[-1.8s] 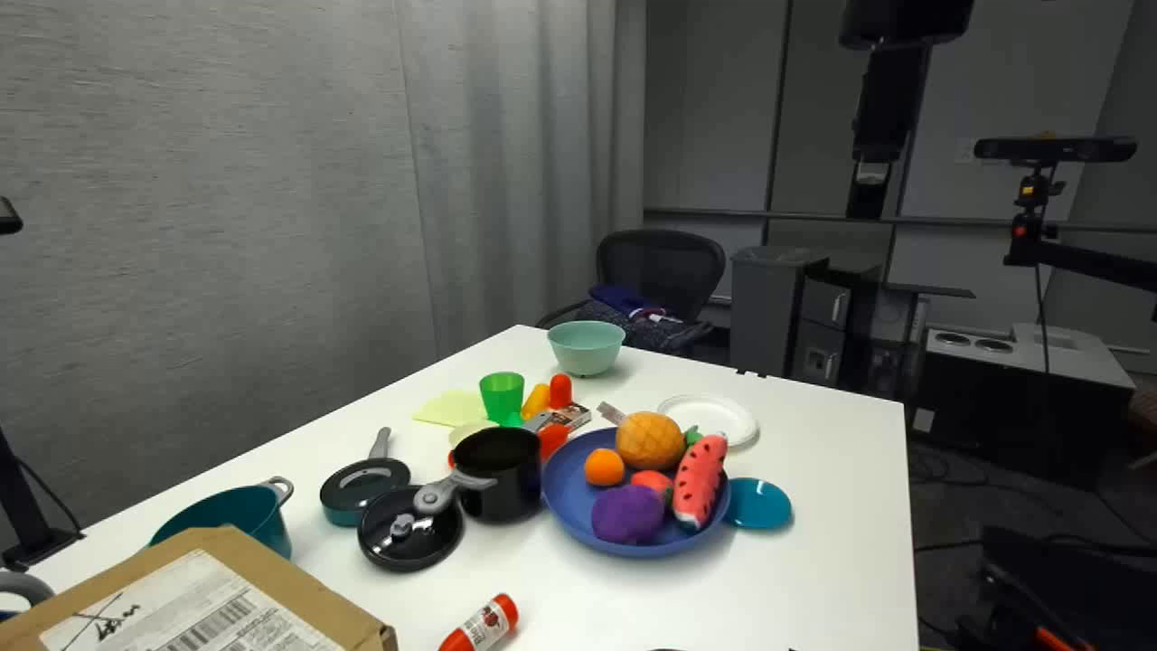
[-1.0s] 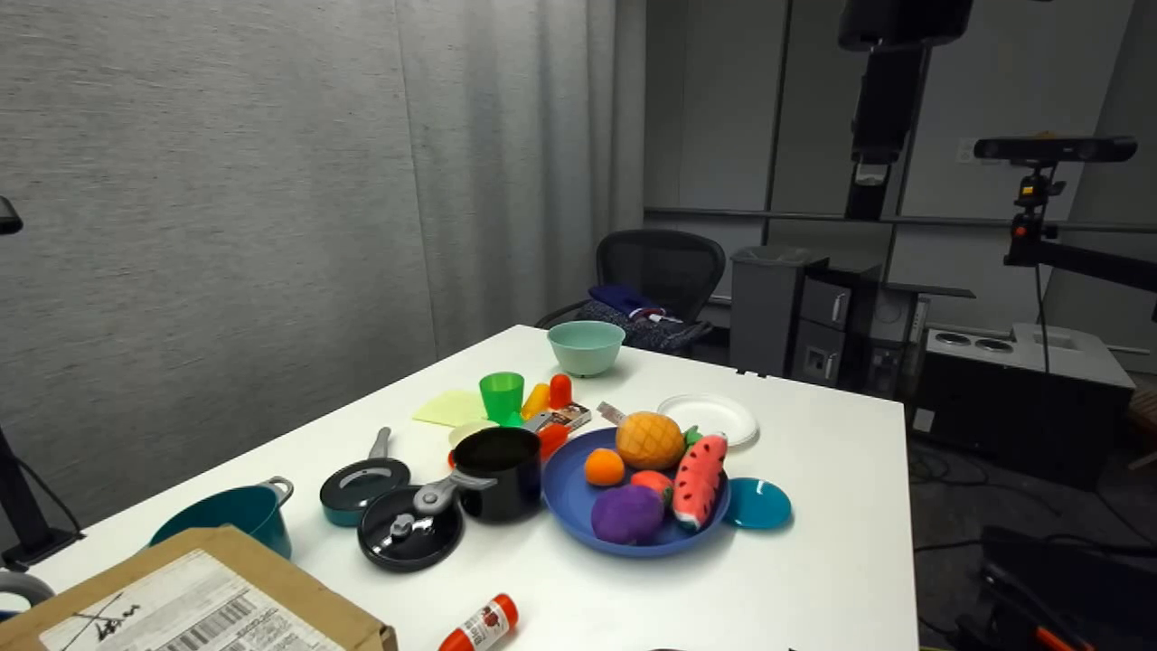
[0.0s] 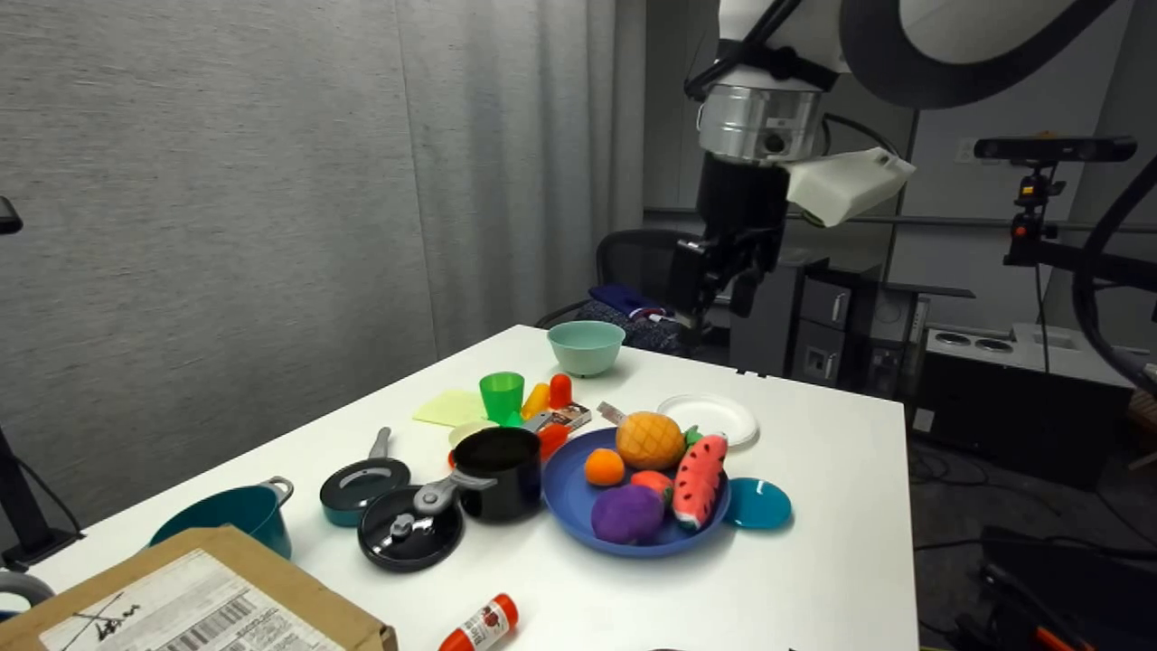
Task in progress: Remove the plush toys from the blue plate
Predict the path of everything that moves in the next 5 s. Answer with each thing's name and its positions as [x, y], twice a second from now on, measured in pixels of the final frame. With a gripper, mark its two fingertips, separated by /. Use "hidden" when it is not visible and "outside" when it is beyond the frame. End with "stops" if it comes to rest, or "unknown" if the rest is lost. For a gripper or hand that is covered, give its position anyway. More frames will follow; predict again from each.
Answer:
plush pineapple: [654, 441] [654, 441] [654, 441] [654, 441] [654, 441] [654, 441] [653, 442] [647, 432] [665, 391] [695, 371] [709, 396]
gripper: [737, 312]/[689, 342] [739, 321]/[691, 352] [758, 342]/[714, 374] [737, 367]/[694, 395] [731, 366]/[688, 395] [688, 392]/[643, 416] [677, 412]/[635, 436] [651, 426]/[628, 439] [651, 381]/[643, 382] [724, 348]/[717, 349] [713, 386]/[705, 387]

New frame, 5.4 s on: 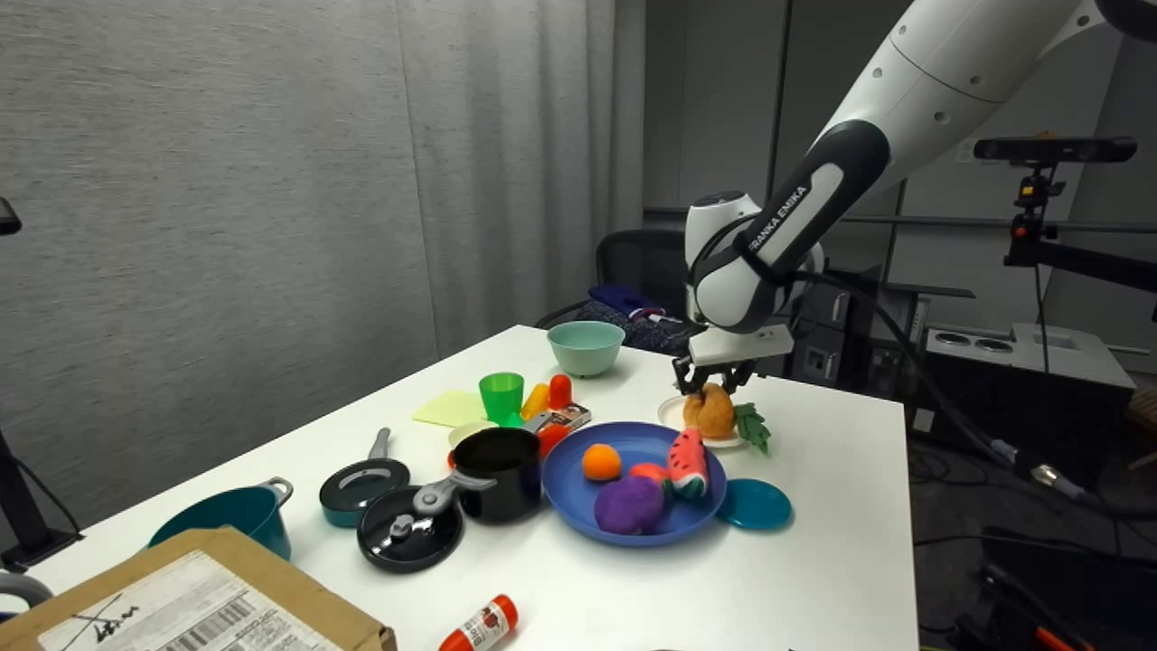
plush pineapple: [720, 416] [703, 418] [720, 418] [720, 418] [720, 418] [720, 418] [720, 419] [726, 426] [731, 434] stops
plush orange: [602, 461] [602, 461] [602, 461] [602, 461] [602, 461] [604, 441] [619, 417] [655, 412] [690, 408] [708, 407] [706, 411]
small white plate: [707, 421] [700, 422] [700, 418] [700, 418] [700, 418] [700, 418] [701, 419] [713, 426] [724, 434] stops
gripper: [725, 404]/[707, 407] [691, 405]/[644, 413] [674, 430]/[620, 440] [655, 437]/[604, 447] [637, 465]/[592, 476] [608, 448]/[593, 452] [628, 416]/[620, 417] [715, 384]/[707, 385] [726, 412]/[717, 413] [719, 402]/[683, 410] [707, 381]/[659, 394]

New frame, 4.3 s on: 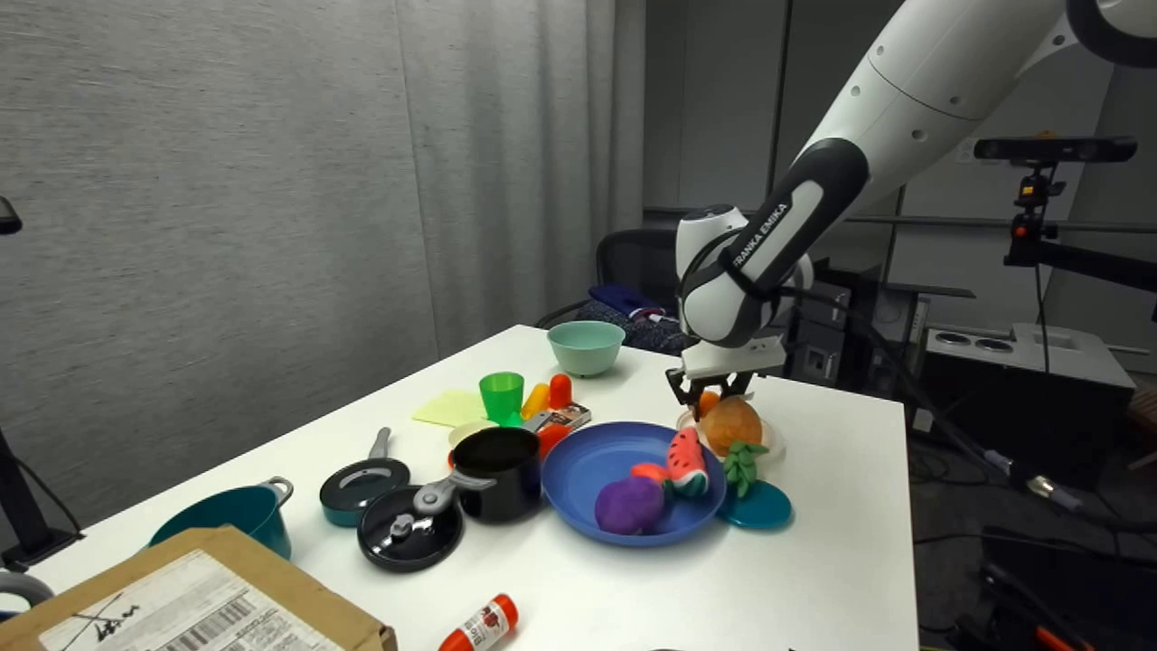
plush watermelon slice: [687, 465] [687, 465] [687, 465] [687, 465] [689, 463] [692, 462] [677, 443] [654, 417] [627, 402] [608, 429] [577, 556]
gripper: [724, 415]/[700, 419] [722, 377]/[675, 391] [691, 412]/[640, 424] [704, 438]/[655, 456] [706, 443]/[655, 466] [716, 440]/[668, 470] [713, 452]/[689, 468] [658, 418]/[653, 420] [623, 398]/[619, 401] [622, 415]/[618, 418] [577, 547]/[572, 551]

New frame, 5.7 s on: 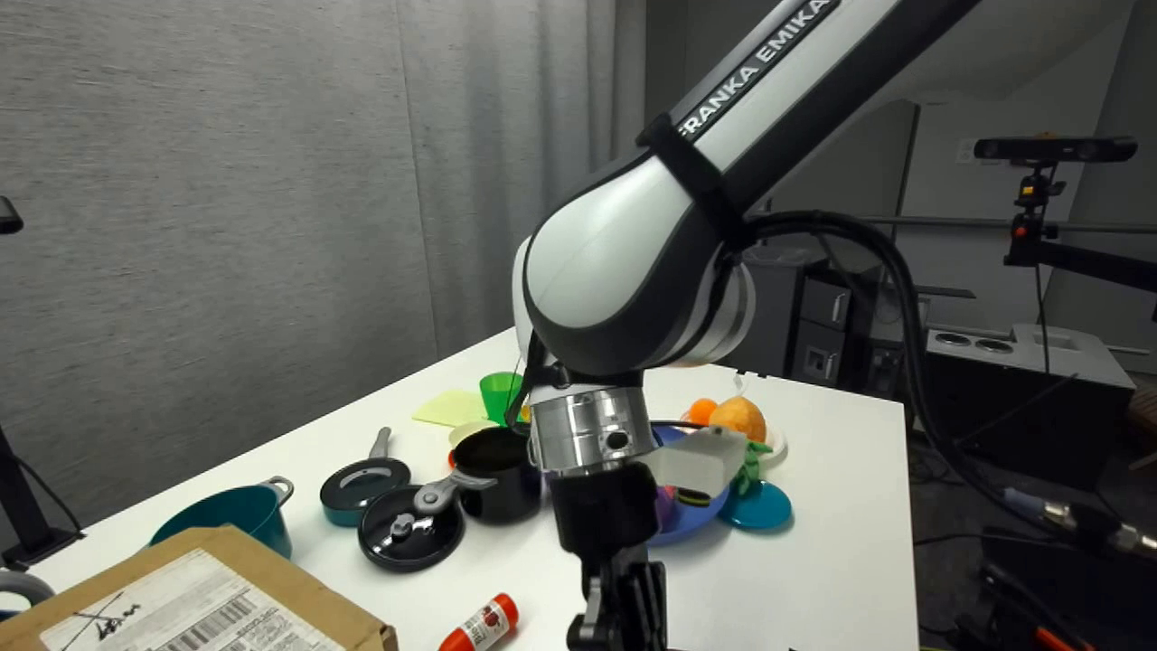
purple plush fruit: [634, 506] [634, 506] [634, 506] [635, 507] [634, 511] [615, 533] [599, 552] [601, 553] [595, 562] [568, 588] hidden
plush strawberry: hidden hidden [654, 486] [655, 486] [654, 489] [641, 507] [630, 523] [634, 529] [634, 538] [638, 557] [637, 560]
large blue plate: [636, 483] [636, 483] [636, 483] [636, 483] [636, 486] [635, 506] [634, 524] [634, 524] [631, 531] [617, 555] [615, 558]
gripper: outside outside [600, 533]/[569, 584] [634, 445]/[600, 487] [669, 450]/[631, 493] [666, 476]/[622, 515] [637, 504]/[584, 534] [639, 516]/[587, 544] [633, 547]/[601, 567] [591, 579]/[581, 589] outside

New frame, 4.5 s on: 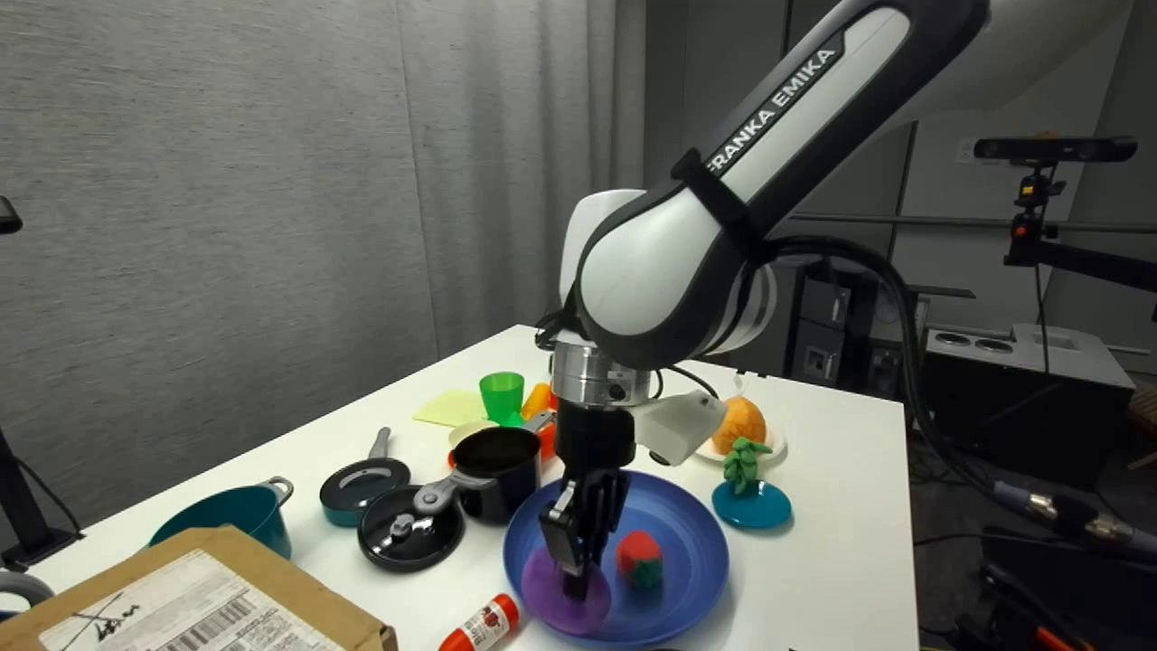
plush strawberry: [638, 559] [637, 560] [636, 561] [634, 562] [634, 562] [634, 564] [630, 572] [623, 576] [619, 575] [609, 574] [587, 581]
gripper: [587, 583]/[578, 593] outside outside outside [608, 556]/[618, 603] [630, 490]/[628, 541] [655, 486]/[641, 541] [637, 522]/[614, 581] [670, 540]/[656, 581] [663, 522]/[654, 544] [639, 555]/[610, 607]

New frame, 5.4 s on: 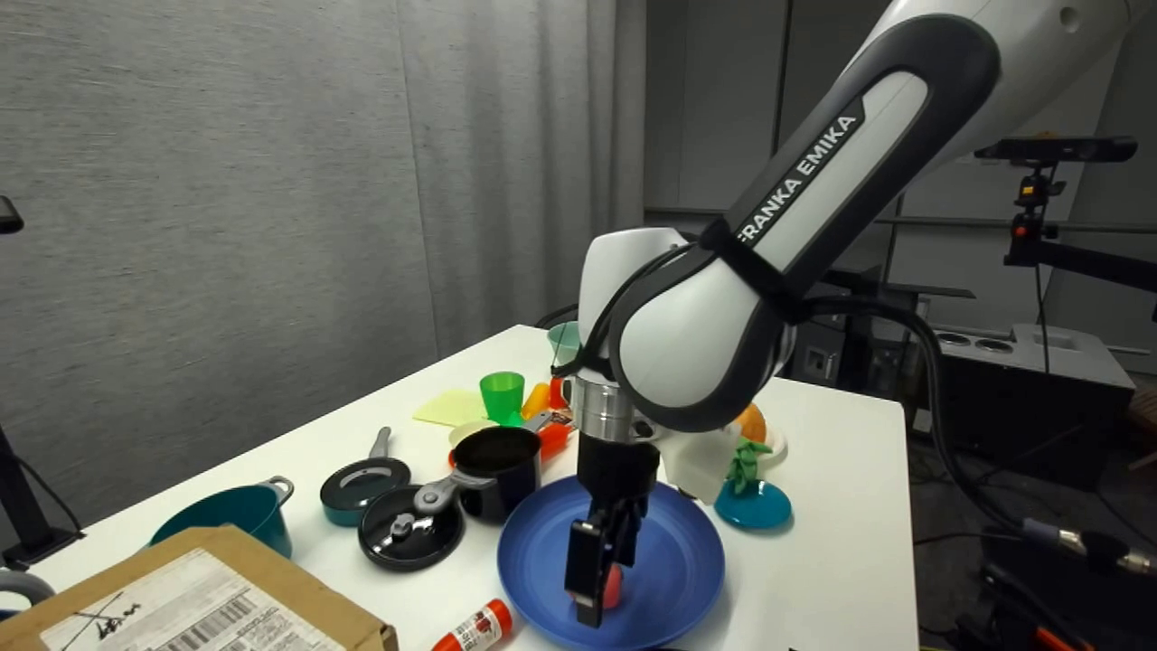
plush strawberry: [595, 582] [600, 582] [604, 573] [595, 574] [624, 596] [708, 619] [701, 649] hidden hidden hidden hidden
gripper: [624, 564]/[592, 620] [613, 545]/[586, 607] [611, 548]/[599, 585] [589, 562]/[586, 573] [621, 597]/[623, 608] [713, 615]/[717, 624] outside [631, 627]/outside [567, 614]/outside [541, 624]/[531, 642] [551, 594]/[551, 595]

